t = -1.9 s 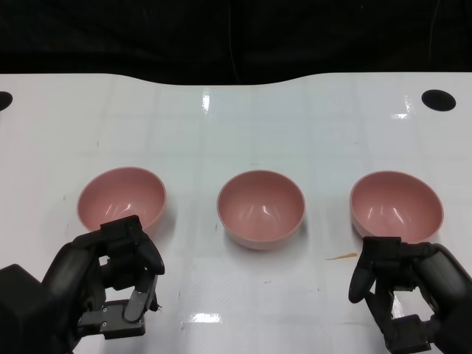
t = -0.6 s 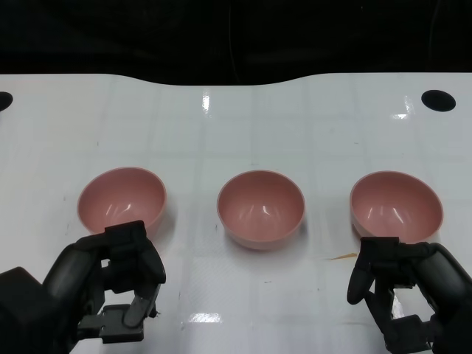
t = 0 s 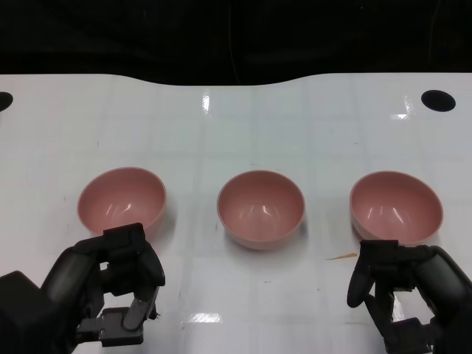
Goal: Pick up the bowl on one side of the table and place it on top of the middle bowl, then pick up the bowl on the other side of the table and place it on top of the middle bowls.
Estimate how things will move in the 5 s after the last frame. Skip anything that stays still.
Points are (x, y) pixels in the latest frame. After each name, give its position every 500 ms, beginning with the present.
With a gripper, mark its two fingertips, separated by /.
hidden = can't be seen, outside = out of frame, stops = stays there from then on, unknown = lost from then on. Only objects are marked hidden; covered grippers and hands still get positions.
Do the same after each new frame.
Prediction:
pink bowl: (396, 210) (396, 210) (396, 210) (396, 210) (396, 210) (396, 210) (396, 210) (396, 210) (396, 210) (400, 211) (400, 201)
left gripper: (151, 282)/(162, 284) (153, 284)/(164, 286) (155, 285)/(166, 287) (155, 290)/(167, 291) stops
right gripper: (367, 296)/(351, 306) (369, 297)/(353, 307) (369, 297)/(353, 307) (364, 297)/(339, 284) (361, 279)/(345, 229) (372, 274)/(356, 203) (381, 273)/(362, 200) (387, 272)/(366, 202) (388, 272)/(368, 210) (384, 269)/(367, 225) (384, 251)/(374, 221)

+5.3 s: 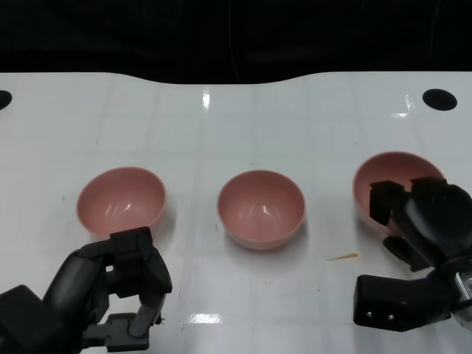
pink bowl: (400, 195) (369, 178) (335, 163) (297, 162) (273, 174) (266, 192) (262, 207) (261, 209) (262, 208) (264, 206) (265, 204)
left gripper: (157, 290)/(169, 291) (158, 290)/(170, 291) (159, 289)/(171, 291) (162, 289)/(174, 291) (164, 289)/(176, 291) stops
right gripper: (383, 240)/(378, 219) (352, 228)/(350, 204) (321, 217)/(320, 189) (289, 215)/(285, 183) (273, 225)/(264, 192) (268, 236)/(251, 203) (262, 241)/(238, 207) (253, 237)/(229, 204) (254, 239)/(230, 205) (259, 247)/(236, 216) (257, 247)/(236, 212)

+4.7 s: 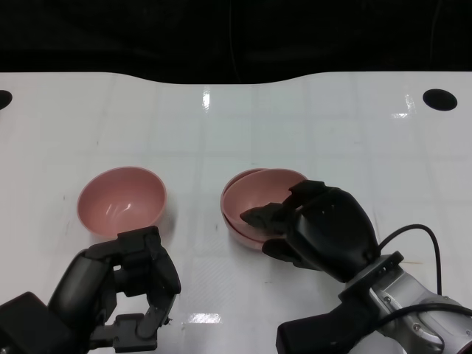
left gripper: (164, 290)/(178, 292) (163, 291)/(178, 293) (163, 291)/(178, 294) (162, 291)/(177, 294) (162, 291)/(177, 294) (162, 291)/(177, 295) (161, 290)/(176, 293) (157, 287)/(172, 290) (152, 285)/(167, 288) (148, 283)/(164, 285) (143, 268)/(156, 268)
right gripper: (262, 247)/(240, 216) (254, 247)/(235, 211) (254, 249)/(234, 211) (255, 250)/(235, 211) (258, 252)/(238, 212) (254, 239)/(232, 194) (269, 250)/(243, 195) (284, 265)/(258, 202) (307, 280)/(282, 234) (336, 289)/(310, 272) (359, 289)/(334, 297)

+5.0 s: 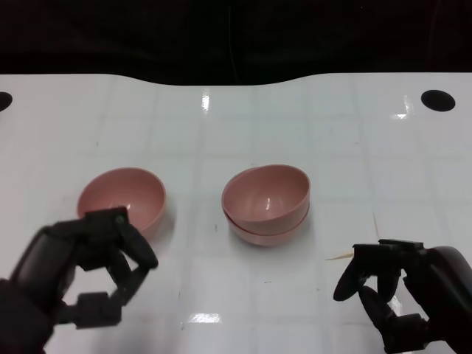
pink bowl: (122, 206) (122, 206) (122, 206) (122, 206) (122, 206) (121, 206) (111, 209) (118, 196) (126, 176) (146, 157) (186, 142)
left gripper: (142, 267)/(156, 266) (147, 265)/(164, 207) (136, 251)/(160, 188) (123, 261)/(150, 197) (114, 268)/(144, 213) (115, 264)/(143, 218) (115, 260)/(140, 221) (121, 243)/(142, 207) (132, 225)/(151, 183) (151, 208)/(170, 162) (181, 193)/(205, 147)
right gripper: (361, 289)/(336, 299) (363, 290)/(341, 301) (360, 291)/(340, 302) (359, 291)/(339, 302) (358, 292)/(337, 303) (357, 295)/(337, 306) (357, 299)/(336, 310) (356, 297)/(336, 308) (356, 297)/(336, 308) (355, 298)/(334, 309) (351, 298)/(330, 309)

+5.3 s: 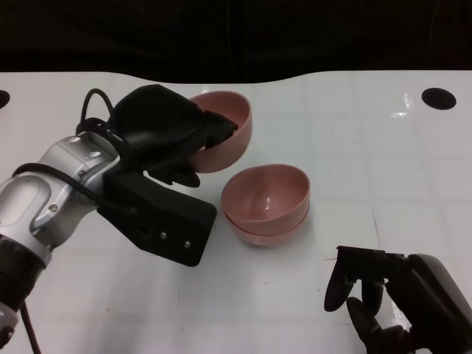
pink bowl: (209, 132) (245, 143) (274, 160) (273, 174) (267, 189) (267, 198) (267, 198) (267, 195) stops
left gripper: (199, 184)/(226, 138) (227, 192)/(253, 154) (251, 206)/(280, 173) (250, 219)/(281, 188) (246, 230)/(279, 196) (252, 232)/(299, 187) (252, 241)/(299, 190) (240, 263)/(288, 200) (245, 266)/(291, 195) (250, 241)/(291, 169) (218, 226)/(250, 181)

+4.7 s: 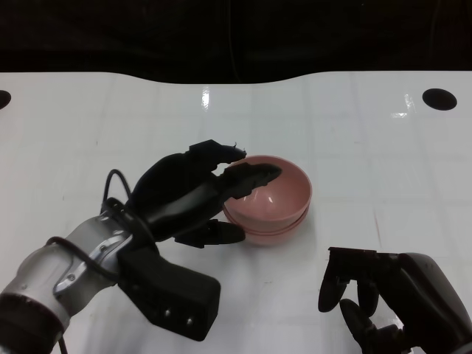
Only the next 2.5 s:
left gripper: (245, 236)/(282, 171) (205, 221)/(235, 185) (166, 217)/(190, 210) (141, 236)/(160, 243) (142, 256)/(154, 256) (139, 271)/(152, 271)
right gripper: (342, 299)/(322, 310) (342, 299)/(322, 310) (342, 299)/(322, 310) (344, 298)/(324, 308) (351, 293)/(331, 302) (358, 291)/(338, 299)

